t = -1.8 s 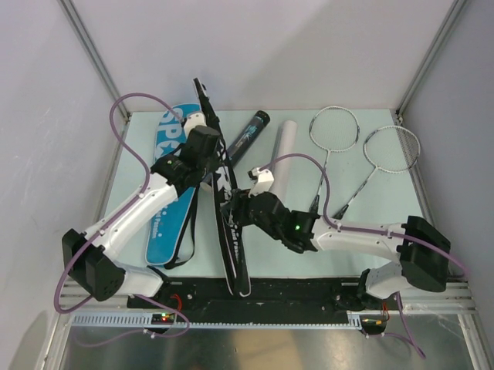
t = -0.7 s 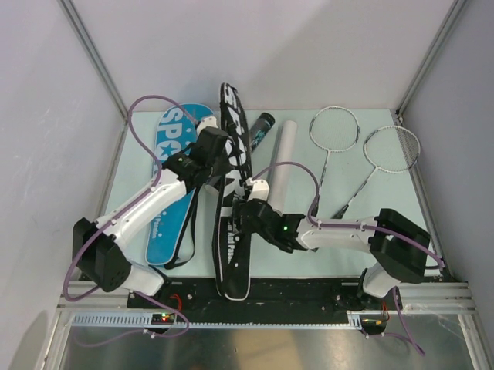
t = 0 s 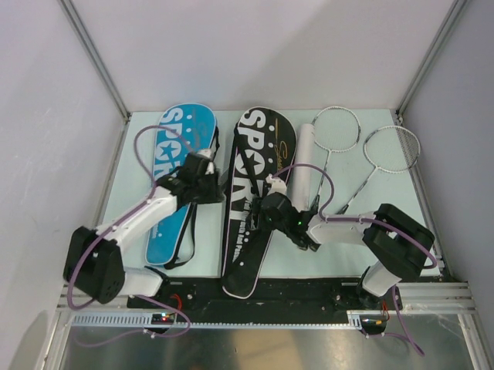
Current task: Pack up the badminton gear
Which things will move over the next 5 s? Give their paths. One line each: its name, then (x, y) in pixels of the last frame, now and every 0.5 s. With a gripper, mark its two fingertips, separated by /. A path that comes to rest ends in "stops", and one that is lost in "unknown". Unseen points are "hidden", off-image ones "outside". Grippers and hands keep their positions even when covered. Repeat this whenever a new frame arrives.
black racket bag: (257, 190) (257, 190) (257, 190) (257, 190) (259, 190) (259, 192) (259, 195) (258, 195) (250, 188) (250, 192) (249, 197)
black shuttlecock tube: (245, 155) (245, 155) (245, 155) (244, 155) (243, 155) (242, 155) (240, 154) (236, 152) (232, 149) stops
white shuttlecock tube: (303, 171) (303, 171) (303, 171) (303, 171) (303, 171) (302, 171) (300, 171) (298, 171) (292, 171) (285, 170) (291, 171)
robot's left gripper: (211, 198)/(223, 197) (158, 188)/(181, 178) (160, 201)/(184, 194) (158, 203)/(182, 194) (159, 204)/(182, 196) (199, 219)/(216, 214) (220, 218)/(235, 215) (237, 215)/(237, 215) (235, 189)/(235, 189) (237, 196)/(237, 196) (237, 203)/(237, 203)
robot's right gripper: (247, 219)/(260, 218) (229, 210)/(244, 211) (230, 212)/(246, 213) (227, 211)/(243, 211) (237, 213)/(237, 213) (237, 211)/(237, 211) (245, 211)/(245, 211) (252, 208)/(252, 208) (268, 203)/(269, 204) (300, 191)/(309, 196) (336, 208)/(344, 217)

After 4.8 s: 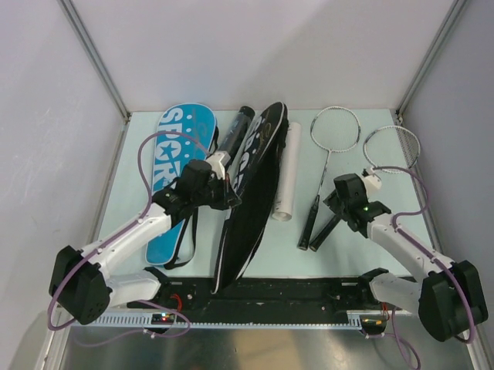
black racket bag: (252, 194) (244, 201) (245, 201) (248, 195) (250, 190) (249, 184) (249, 180) (250, 177) (248, 177) (245, 180) (239, 174)
black shuttlecock tube: (229, 148) (230, 149) (230, 149) (228, 148) (226, 148) (225, 148) (225, 148) (224, 148) (222, 148) (219, 147) hidden
white badminton racket: (369, 178) (369, 178) (370, 177) (370, 161) (320, 168) (313, 192) (301, 203) (298, 211) (287, 200) (271, 183) (253, 167)
robot's left gripper: (240, 200)/(240, 200) (235, 203)/(235, 203) (235, 200)/(235, 200) (239, 192)/(239, 192) (244, 181)/(244, 181) (249, 172)/(249, 172) (246, 168)/(246, 168) (245, 163)/(245, 163) (244, 148)/(244, 148) (250, 171)/(250, 171) (248, 175)/(248, 175)
robot's right gripper: (329, 199)/(337, 206) (334, 215)/(343, 224) (339, 214)/(341, 216) (343, 204)/(346, 206) (317, 216)/(321, 217) (313, 248)/(318, 248) (306, 264)/(311, 264) (300, 275)/(305, 275) (298, 282)/(304, 282) (279, 231)/(284, 231) (256, 205)/(260, 205)

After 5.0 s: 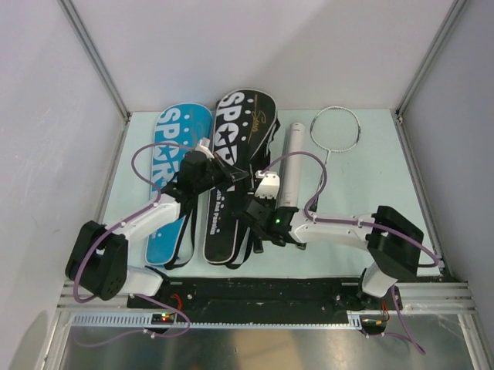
black racket bag: (239, 173) (241, 164) (241, 169) (238, 178) (236, 181) (235, 182) (235, 183) (235, 183) (234, 183) (241, 180) (245, 182)
white badminton racket: (252, 166) (251, 166) (251, 173) (250, 180) (245, 183) (241, 183) (241, 183) (242, 183) (242, 183) (253, 179) (249, 182)
robot's left gripper: (248, 174)/(248, 174) (251, 170)/(251, 170) (248, 176)/(248, 176) (245, 188)/(245, 188) (246, 192)/(246, 192) (246, 193)/(246, 193) (246, 193)/(246, 193) (246, 193)/(246, 193) (246, 192)/(246, 192) (245, 188)/(245, 188) (240, 180)/(240, 180)
robot's right gripper: (254, 204)/(259, 204) (247, 201)/(251, 202) (248, 202)/(256, 204) (267, 222)/(270, 222) (251, 228)/(255, 229) (236, 219)/(241, 220) (250, 204)/(260, 207) (256, 192)/(265, 196) (250, 191)/(253, 193) (261, 180)/(261, 180) (270, 170)/(270, 170)

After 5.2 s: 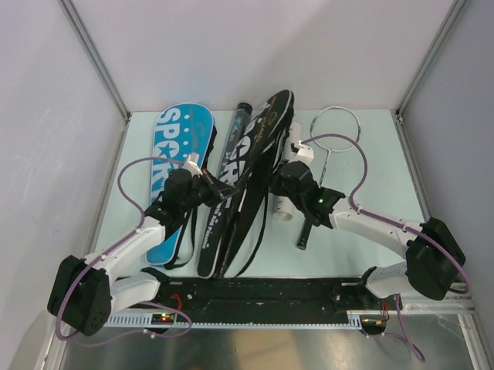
black shuttlecock tube: (232, 147) (231, 147) (233, 147) (231, 147) (233, 148) (242, 148) (248, 149) (244, 149) hidden hidden (232, 147)
robot's left gripper: (237, 189)/(237, 189) (222, 189)/(222, 189) (217, 186)/(217, 186) (216, 193)/(216, 193) (221, 195)/(221, 195) (224, 196)/(224, 196) (224, 191)/(224, 191) (225, 193)/(225, 193) (225, 193)/(225, 193) (224, 192)/(224, 192) (221, 191)/(221, 191)
robot's right gripper: (270, 177)/(270, 177) (270, 177)/(270, 177) (271, 172)/(271, 172) (272, 180)/(272, 180) (271, 181)/(271, 181) (263, 176)/(263, 176) (263, 177)/(263, 177) (265, 177)/(267, 177) (250, 184)/(255, 184) (226, 203)/(232, 201) (219, 217)/(227, 215)

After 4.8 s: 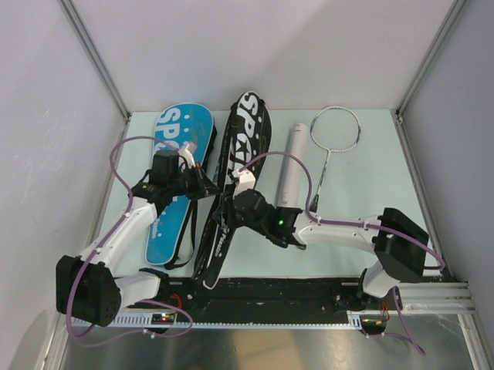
black racket bag: (235, 180) (239, 187) (235, 181) (235, 180) (234, 180) (229, 178) stops
white badminton racket: hidden (241, 187) (236, 183) (234, 182) (233, 182) (232, 181) hidden hidden hidden hidden hidden
robot's left gripper: (221, 191)/(221, 191) (220, 192)/(220, 192) (220, 192)/(220, 192) (220, 191)/(220, 191) (217, 191)/(217, 191) (206, 188)/(206, 188) (210, 198)/(216, 196) (215, 213)/(220, 212) (220, 213)/(220, 213) stops
robot's right gripper: (215, 215)/(224, 212) (235, 219)/(244, 218) (221, 219)/(230, 217) (217, 227)/(223, 226) (217, 227)/(222, 227) (222, 224)/(226, 225) (234, 226)/(234, 226) (237, 226)/(237, 226) (231, 218)/(238, 218) (223, 226)/(231, 225) (216, 234)/(223, 233)

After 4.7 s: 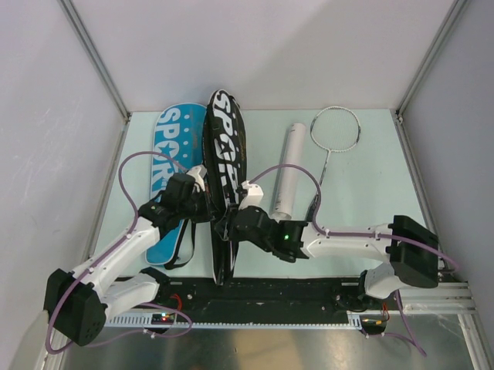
black racket bag: (225, 177) (226, 179) (226, 179) (229, 183) (236, 188) (236, 186) (240, 182) (240, 188) stops
robot's left gripper: (221, 214)/(221, 214) (221, 213)/(221, 213) (222, 213)/(222, 213) (224, 212)/(224, 212) (227, 212)/(227, 212) stops
robot's right gripper: (217, 226)/(224, 225) (223, 237)/(230, 236) (226, 237)/(229, 237) (221, 235)/(228, 235) (229, 230)/(232, 231) (229, 217)/(234, 218) (226, 216)/(230, 218) (231, 213)/(244, 215) (266, 185)/(278, 189) (314, 205)/(328, 212) (309, 204)/(321, 210)

